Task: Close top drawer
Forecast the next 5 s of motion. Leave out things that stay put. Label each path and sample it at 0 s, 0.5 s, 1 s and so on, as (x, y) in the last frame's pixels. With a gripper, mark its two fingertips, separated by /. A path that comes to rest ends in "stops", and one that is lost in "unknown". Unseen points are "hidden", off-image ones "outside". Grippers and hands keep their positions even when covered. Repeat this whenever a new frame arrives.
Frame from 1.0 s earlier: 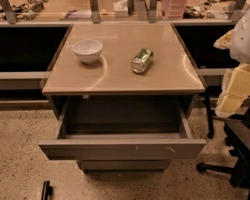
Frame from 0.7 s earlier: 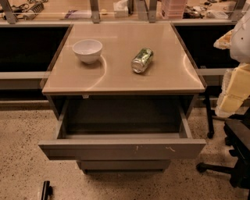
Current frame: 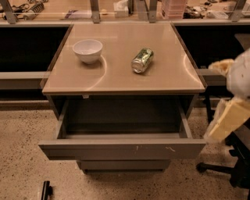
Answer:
grey drawer with scratched front: (123, 130) (123, 130) (123, 130) (123, 130) (123, 130) (123, 130) (123, 130) (123, 130) (123, 130) (123, 121) (123, 120)
robot gripper with yellow fingers: (209, 67)/(207, 140) (197, 90)/(192, 142) (184, 113)/(177, 143) (182, 119)/(178, 136) (180, 125)/(180, 129) (176, 138)/(176, 142) (166, 156)/(166, 159) (160, 159)/(160, 162) (159, 152)/(158, 155) (161, 145)/(161, 148) (163, 140)/(163, 142)

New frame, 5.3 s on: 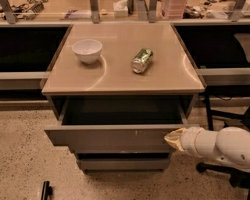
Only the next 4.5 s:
grey drawer with scratched front: (123, 120) (123, 115) (122, 112) (122, 109) stops
robot gripper with yellow fingers: (165, 136)/(164, 139) (165, 133)/(165, 136) (164, 127)/(164, 129) (164, 122)/(163, 125) (162, 119)/(162, 121) (164, 120)/(163, 123) (165, 124)/(165, 127) (167, 130)/(167, 133) (168, 131)/(167, 134) (182, 119)/(160, 147)

